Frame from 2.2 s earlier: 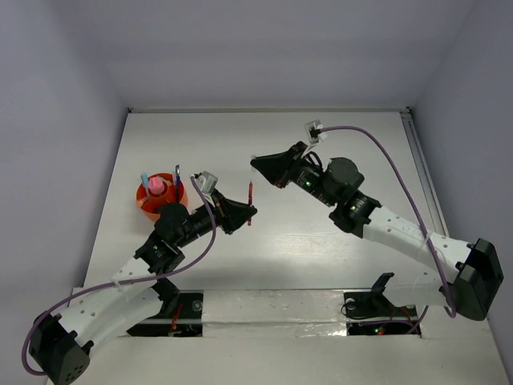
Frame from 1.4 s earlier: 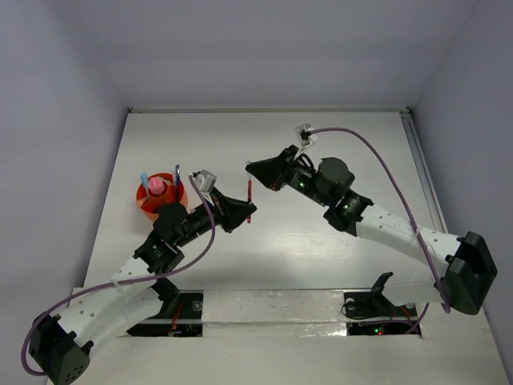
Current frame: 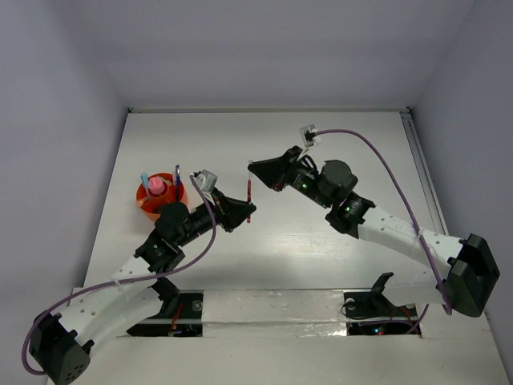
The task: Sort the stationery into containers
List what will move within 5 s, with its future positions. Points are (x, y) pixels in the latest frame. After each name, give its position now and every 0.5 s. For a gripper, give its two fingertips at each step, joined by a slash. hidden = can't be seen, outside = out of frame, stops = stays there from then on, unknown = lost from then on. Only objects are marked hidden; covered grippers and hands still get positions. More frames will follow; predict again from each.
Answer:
red pen: (249, 200) (248, 200) (250, 199) (254, 202) (254, 209) (237, 179) (238, 183) (254, 209) (255, 210) (258, 211) (260, 213)
clear pen cap: (250, 168) (248, 169) (252, 175) (257, 179) (252, 187) (224, 162) (226, 166) (246, 191) (248, 191) (255, 192) (266, 193)
robot's left gripper: (254, 205)/(255, 205) (254, 205)/(255, 206) (253, 203)/(254, 204) (258, 206)/(259, 206) (259, 218)/(260, 219) (239, 157)/(240, 158) (252, 199)/(253, 200) (261, 217)/(262, 218) (263, 218)/(264, 219) stops
robot's right gripper: (250, 163)/(251, 162) (248, 164)/(249, 163) (249, 171)/(251, 171) (255, 178)/(257, 177) (251, 194)/(253, 193) (262, 256)/(262, 256) (274, 205)/(282, 199) (246, 194)/(251, 179) (240, 194)/(242, 186) (250, 190)/(251, 188) (260, 190)/(261, 188)

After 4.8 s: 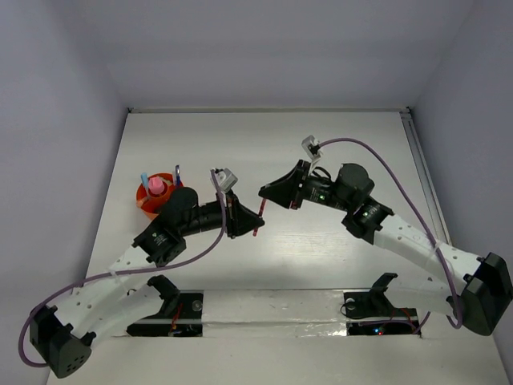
red pen: (261, 213) (259, 213) (254, 212) (250, 211) (251, 211) (231, 199) (206, 184) (181, 168) (175, 180) hidden hidden
clear pen cap: (265, 193) (267, 193) (261, 193) (253, 190) (254, 189) (234, 178) (207, 164) (180, 151) hidden hidden hidden
robot's left gripper: (262, 218)/(263, 219) (262, 216)/(263, 217) (256, 217)/(257, 218) (251, 215)/(253, 216) (252, 208)/(253, 209) (240, 185)/(254, 195) (182, 156)/(211, 167) (170, 156)/(202, 163) (169, 157)/(201, 164) (164, 156)/(197, 161) (166, 157)/(198, 162)
robot's right gripper: (259, 193)/(260, 191) (262, 193)/(263, 191) (254, 194)/(255, 193) (246, 190)/(248, 189) (249, 180)/(250, 180) (251, 187)/(252, 187) (215, 165)/(216, 165) (175, 146)/(177, 145) (167, 161)/(169, 159) (162, 174)/(176, 165) (200, 165)/(221, 152)

